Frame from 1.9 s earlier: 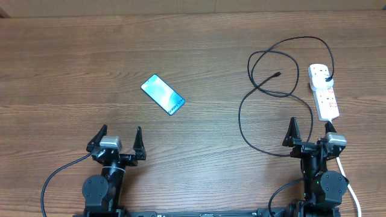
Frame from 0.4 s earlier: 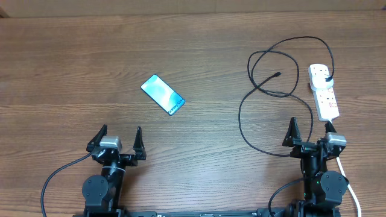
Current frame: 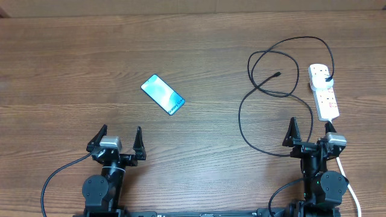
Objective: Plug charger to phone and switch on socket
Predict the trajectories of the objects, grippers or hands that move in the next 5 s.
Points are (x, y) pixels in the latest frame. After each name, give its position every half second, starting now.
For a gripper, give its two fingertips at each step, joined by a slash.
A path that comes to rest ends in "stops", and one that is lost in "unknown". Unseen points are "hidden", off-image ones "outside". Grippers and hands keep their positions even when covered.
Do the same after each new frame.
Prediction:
robot's left gripper: (107, 126)/(139, 128) (107, 126)/(139, 128) (107, 126)/(139, 128) (94, 118)/(131, 120) (81, 116)/(122, 117) (68, 72)/(113, 74) (112, 90)/(144, 89) (114, 110)/(141, 93) (117, 77)/(142, 54) (138, 84)/(160, 63) (146, 96)/(166, 77)

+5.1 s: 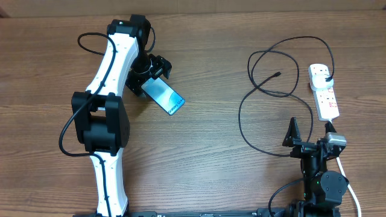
robot's left gripper: (146, 96)/(167, 77) (151, 91)/(172, 75) (152, 98)/(172, 81) (152, 101)/(171, 84) (153, 100)/(172, 83) (153, 104)/(171, 86) (154, 104)/(171, 86) (155, 104)/(170, 88) (153, 104)/(174, 89) stops

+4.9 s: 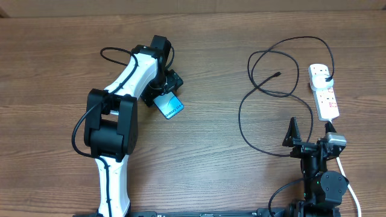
blue-screen smartphone: (163, 98) (163, 98) (163, 98) (168, 93) (173, 87) (187, 78) (191, 74) (192, 74) (193, 73) (193, 72) (195, 71)
robot's left gripper: (153, 104)/(174, 89) (152, 106)/(172, 92) (153, 105)/(170, 93) (153, 106)/(170, 95) (168, 91)/(186, 80) (183, 83)/(195, 67) (187, 80)/(198, 63) (187, 80)/(198, 63) (187, 80)/(198, 63) (187, 80)/(198, 63) (192, 77)/(200, 58)
robot's right gripper: (293, 119)/(327, 123) (293, 119)/(327, 122) (293, 119)/(327, 123) (293, 119)/(327, 122) (293, 119)/(327, 123) (278, 121)/(301, 121) (268, 126)/(285, 124) (276, 109)/(298, 110) (269, 90)/(292, 98) (224, 90)/(252, 90) (195, 84)/(227, 82)

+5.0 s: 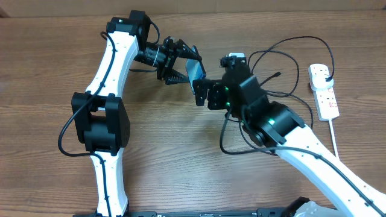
blue-screen smartphone: (195, 71) (196, 70) (196, 69) (196, 69) (196, 69) (206, 69) (254, 74) (251, 80) (224, 86) (209, 92) (197, 97)
robot's left gripper: (192, 77)/(200, 58) (193, 77)/(201, 56) (193, 76)/(201, 55) (193, 75)/(201, 55) (192, 75)/(200, 55) (189, 75)/(200, 49) (152, 76)/(171, 56) (109, 87)/(141, 76) (163, 102)/(170, 80) (184, 100)/(187, 83) (185, 99)/(188, 85)
robot's right gripper: (195, 84)/(227, 82) (187, 76)/(215, 76) (187, 71)/(205, 71) (189, 70)/(201, 70) (194, 72)/(197, 72) (203, 74)/(203, 74) (275, 76)/(275, 76) (252, 80)/(252, 80) (224, 93)/(224, 93) (211, 97)/(211, 97) (196, 101)/(196, 101)

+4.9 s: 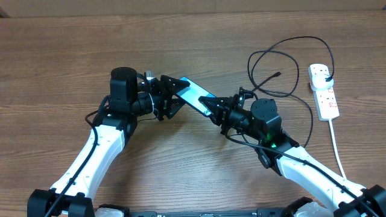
blue-screen smartphone: (197, 97) (196, 97) (194, 97) (192, 97) (190, 96) (183, 88) (185, 81) (191, 77) (198, 80) stops
robot's left gripper: (185, 100)/(188, 84) (186, 97)/(188, 87) (188, 96)/(190, 90) (188, 96)/(189, 90) (188, 92)/(189, 91) (167, 88)/(167, 87) (186, 68)/(186, 67) (189, 72)/(189, 71) (196, 75)/(196, 75) stops
robot's right gripper: (199, 100)/(199, 100) (198, 101)/(198, 101) (196, 101)/(196, 101) (195, 102)/(195, 102) (194, 98)/(194, 107) (212, 98)/(228, 112) (252, 76)/(279, 90) (254, 73)/(281, 86) (262, 69)/(276, 78) (264, 75)/(274, 82) (269, 77)/(270, 78)

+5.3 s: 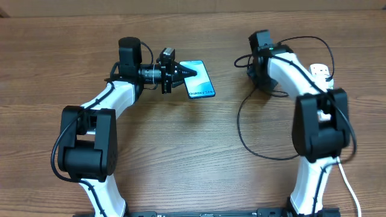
black charger cable: (283, 90) (288, 90) (280, 102) (273, 103) stops
robot's right gripper: (265, 80)/(265, 80) (274, 74)/(274, 74) (232, 128)/(232, 128) (206, 120)/(206, 120) (207, 115)/(208, 115) stops

